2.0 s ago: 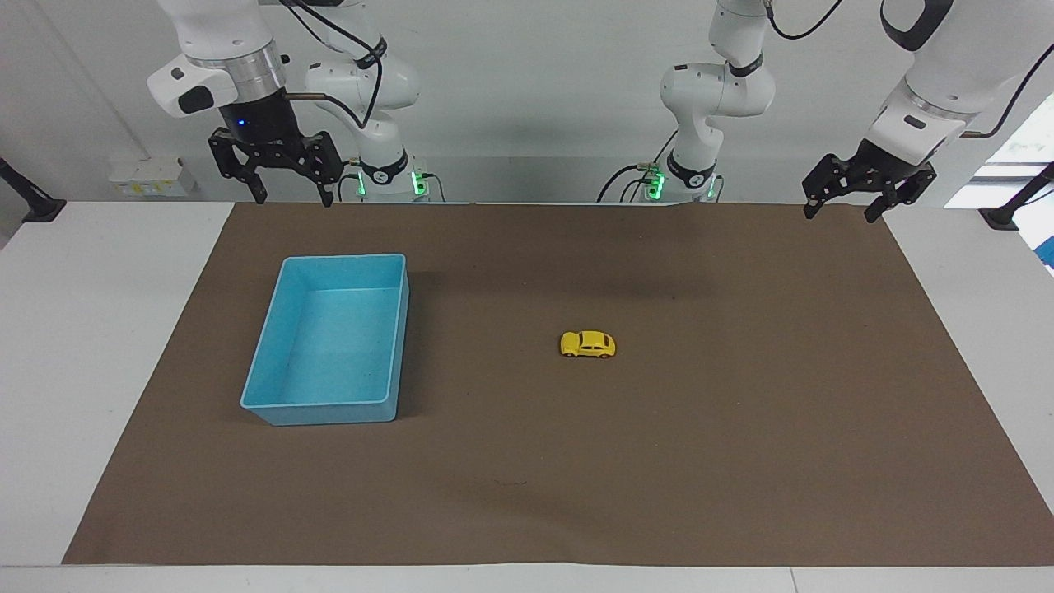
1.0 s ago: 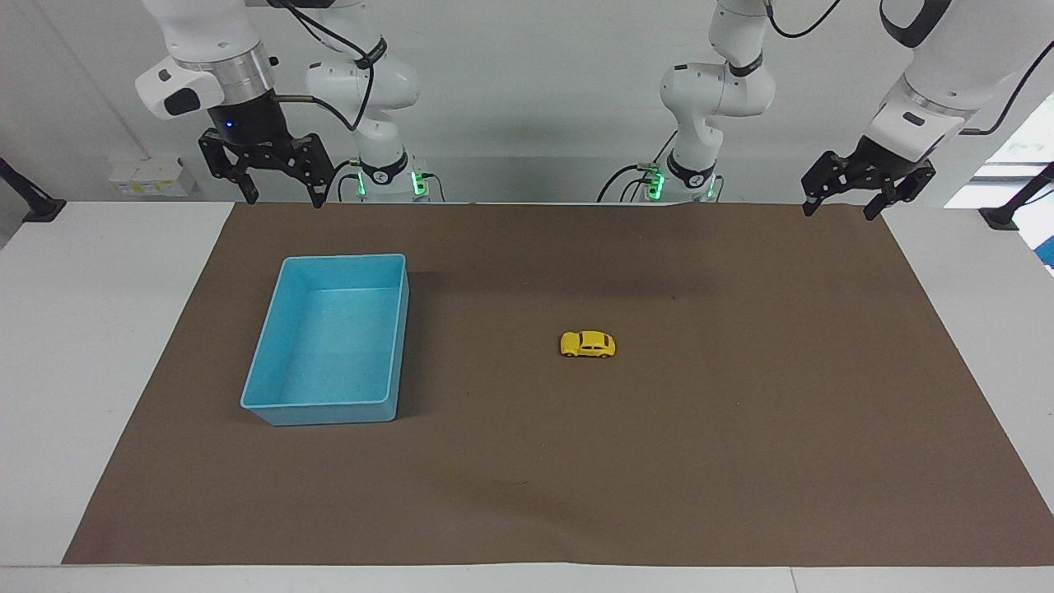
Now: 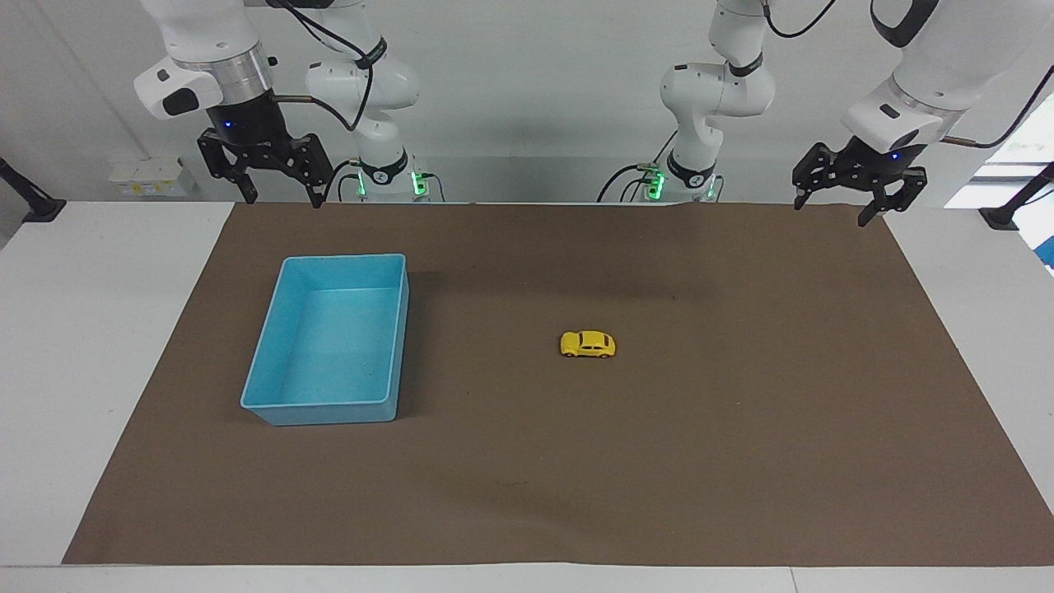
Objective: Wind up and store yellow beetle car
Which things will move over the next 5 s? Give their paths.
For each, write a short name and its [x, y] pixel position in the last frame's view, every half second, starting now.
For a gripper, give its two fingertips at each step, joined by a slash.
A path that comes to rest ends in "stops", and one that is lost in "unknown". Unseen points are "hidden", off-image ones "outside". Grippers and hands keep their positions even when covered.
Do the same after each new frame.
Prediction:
robot's left gripper: [802, 208]/[862, 223] [804, 202]/[860, 230] [809, 197]/[855, 236] [801, 208]/[831, 252] [756, 250]/[775, 295] [703, 301]/[716, 345] [639, 316]/[650, 356] [596, 313]/[606, 349] [583, 331]/[593, 362] [584, 335]/[590, 354] [583, 329]/[588, 347]

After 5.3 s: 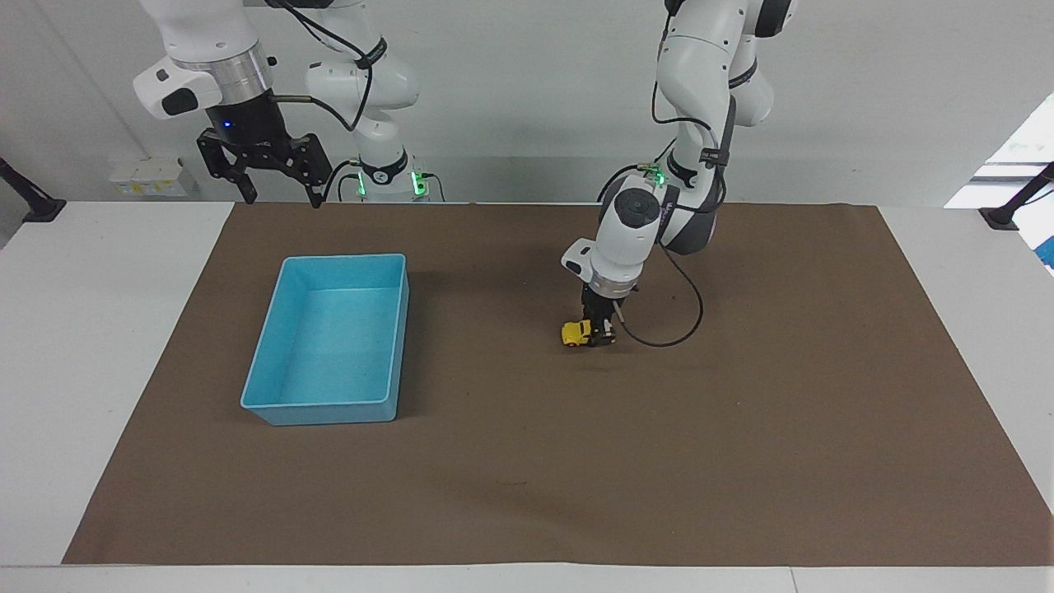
yellow beetle toy car: [588, 334] [613, 334] [638, 338] [658, 342] [611, 342] [475, 341] [444, 341] [430, 341] stops
robot's left gripper: [586, 328]/[591, 346] [611, 330]/[616, 348] [637, 334]/[642, 353] [655, 337]/[661, 356] [665, 328]/[676, 364] [675, 316]/[702, 354] [702, 305]/[751, 329] [770, 284]/[825, 295] [772, 270]/[828, 278] [774, 269]/[830, 276] [797, 256]/[852, 261]
robot's right gripper: [254, 199]/[315, 204] [254, 199]/[315, 204] [254, 199]/[315, 204] [254, 199]/[315, 204] [254, 199]/[315, 204] [254, 199]/[315, 204] [258, 189]/[318, 194] [269, 185]/[332, 178] [267, 202]/[319, 170] [302, 225]/[332, 185] [368, 273]/[385, 232]

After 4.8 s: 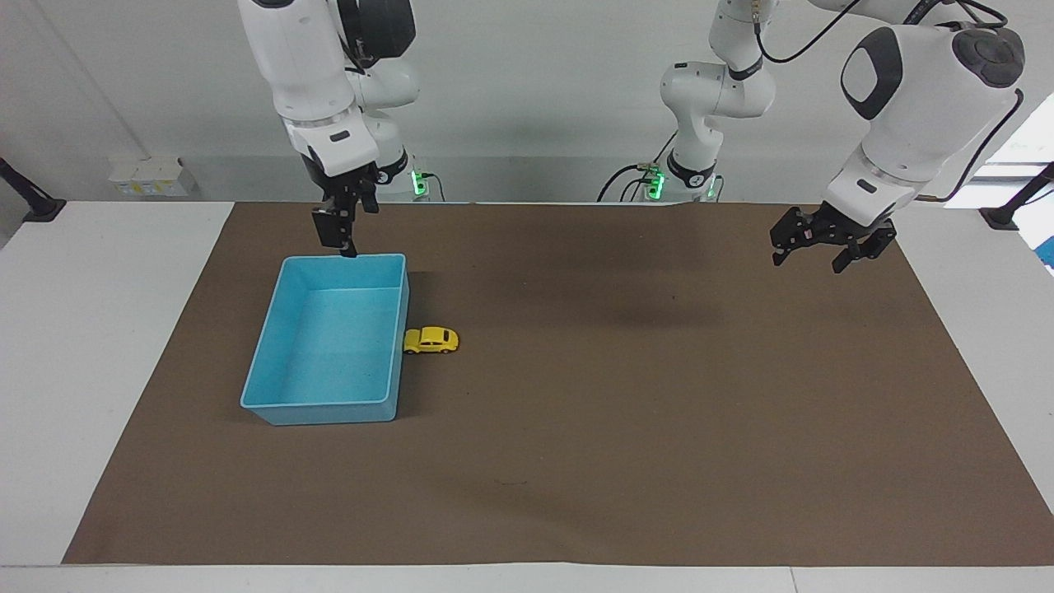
yellow beetle toy car: [430, 341] [430, 341] [430, 341] [430, 341] [430, 341] [430, 341] [437, 345] [444, 346] [459, 339] [415, 320] [344, 315]
robot's left gripper: [782, 263]/[837, 270] [809, 251]/[864, 255] stops
robot's right gripper: [350, 254]/[371, 214] [381, 287]/[395, 246] [402, 315]/[413, 276] [417, 335]/[426, 298] [426, 350]/[433, 316] [431, 349]/[434, 328] [434, 349]/[437, 333] [467, 353]/[471, 338] [454, 336]/[458, 319] [385, 321]/[389, 302] [337, 319]/[342, 301]

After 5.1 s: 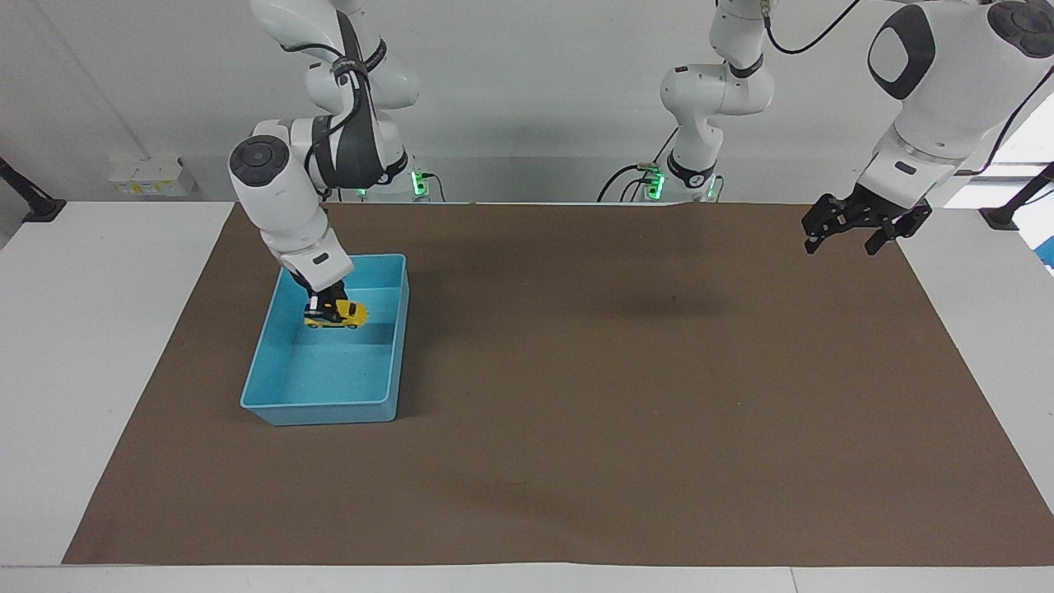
yellow beetle toy car: [336, 315] [339, 322] [349, 332] stops
robot's right gripper: [335, 320]/[340, 302] [344, 330]/[349, 314] [349, 337]/[353, 320] [349, 339]/[353, 323] [342, 348]/[352, 311] [331, 342]/[344, 302] [321, 319]/[349, 280] [305, 268]/[356, 242] [302, 258]/[360, 247] [298, 250]/[355, 246] [289, 246]/[345, 243]

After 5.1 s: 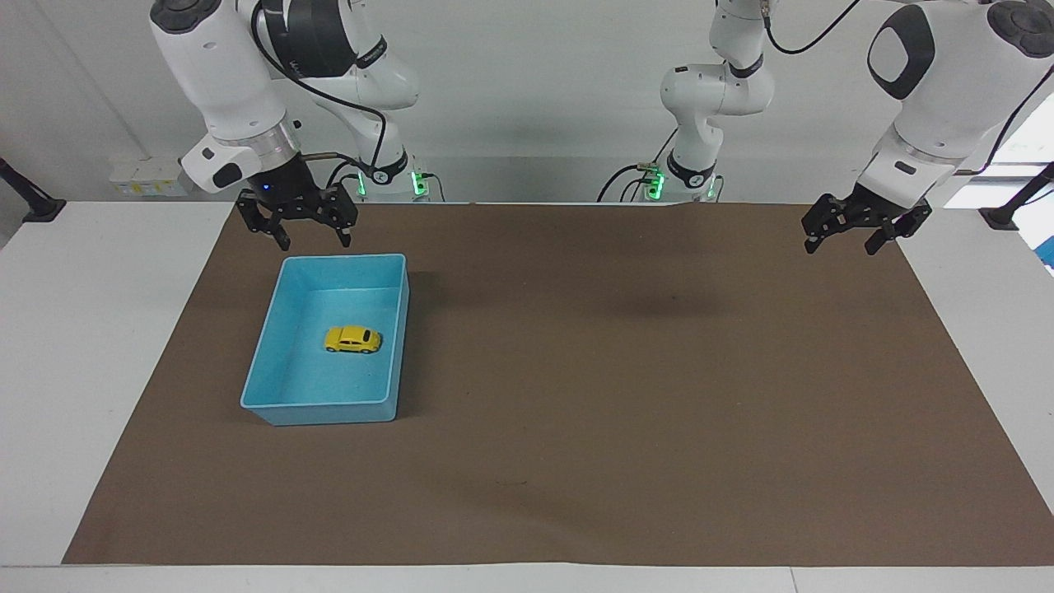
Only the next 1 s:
robot's right gripper: [288, 245]/[345, 243] [273, 232]/[328, 231] [257, 220]/[315, 222]

